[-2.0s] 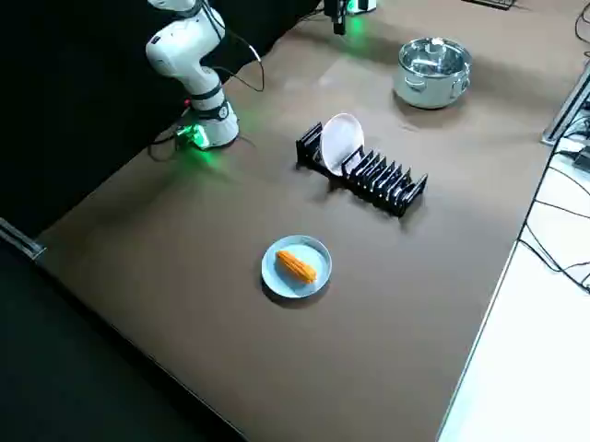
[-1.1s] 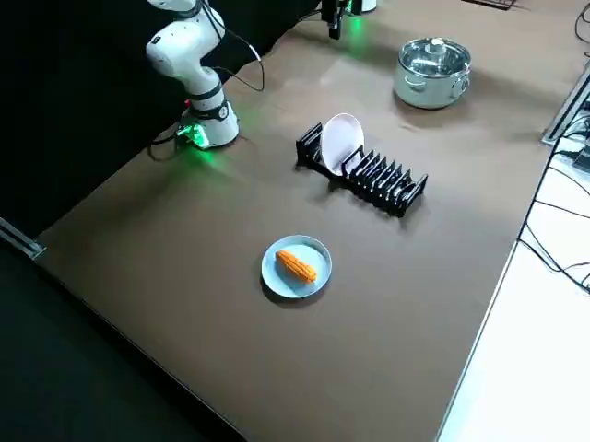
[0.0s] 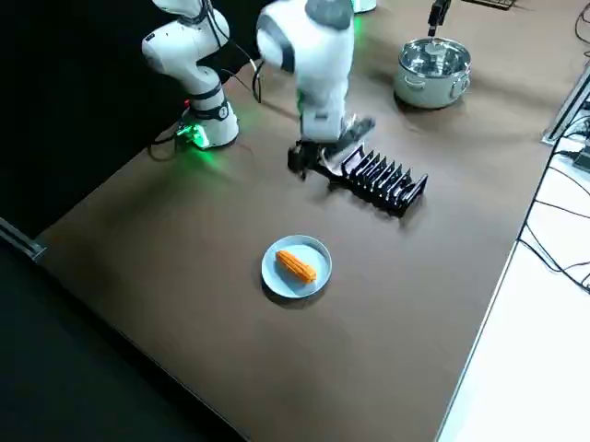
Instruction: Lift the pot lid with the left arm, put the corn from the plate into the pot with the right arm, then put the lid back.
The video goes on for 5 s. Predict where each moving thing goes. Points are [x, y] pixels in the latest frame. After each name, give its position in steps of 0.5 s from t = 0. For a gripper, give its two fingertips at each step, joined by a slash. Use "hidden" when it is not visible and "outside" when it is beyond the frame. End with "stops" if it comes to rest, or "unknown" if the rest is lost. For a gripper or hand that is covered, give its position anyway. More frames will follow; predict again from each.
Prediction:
orange corn cob: [296, 266] [296, 266] [296, 266] [298, 267] [301, 267] [333, 213] [376, 141] [393, 106] [406, 78] [417, 62] [426, 59]
left gripper: [301, 180]/[319, 162] [294, 225]/[311, 207] [288, 269]/[303, 251] [291, 275]/[303, 260] [296, 274]/[304, 263] [329, 220]/[336, 209] [373, 147]/[379, 136] [391, 113]/[396, 102] [404, 84]/[409, 74] [415, 67]/[420, 58] [424, 64]/[428, 54]
right gripper: [431, 37]/[440, 25] [432, 45]/[441, 32] [434, 52]/[441, 40] [433, 52]/[439, 41] [431, 49]/[436, 42] [431, 49]/[435, 42] [431, 49]/[436, 42] outside outside outside outside

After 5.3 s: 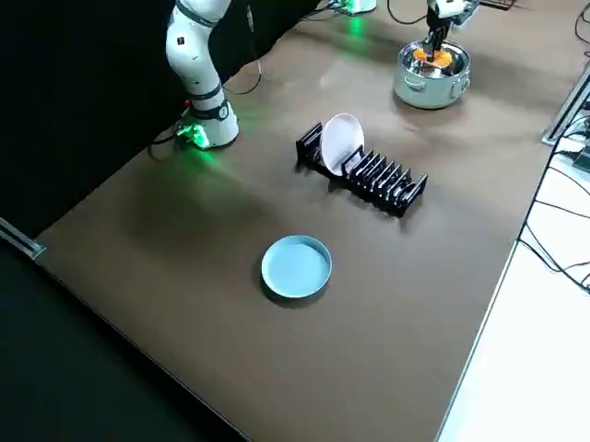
orange corn cob: [432, 57] [428, 67] [425, 72] [424, 74] hidden hidden hidden hidden hidden hidden hidden
glass pot lid: hidden hidden hidden hidden hidden hidden [449, 40] [444, 46] [438, 53] [435, 56] [434, 57]
left gripper: [430, 62]/[434, 52] [425, 72]/[429, 64] [424, 72]/[431, 60] [421, 69]/[431, 53] [412, 70]/[424, 52] [404, 71]/[417, 51] [393, 71]/[408, 50] [381, 69]/[396, 47] [368, 67]/[384, 44] [360, 63]/[376, 40] [356, 59]/[374, 36]
right gripper: outside outside outside outside outside outside [448, 32]/[450, 26] [442, 39]/[445, 32] [437, 46]/[439, 39] [434, 50]/[436, 41] [432, 52]/[435, 41]

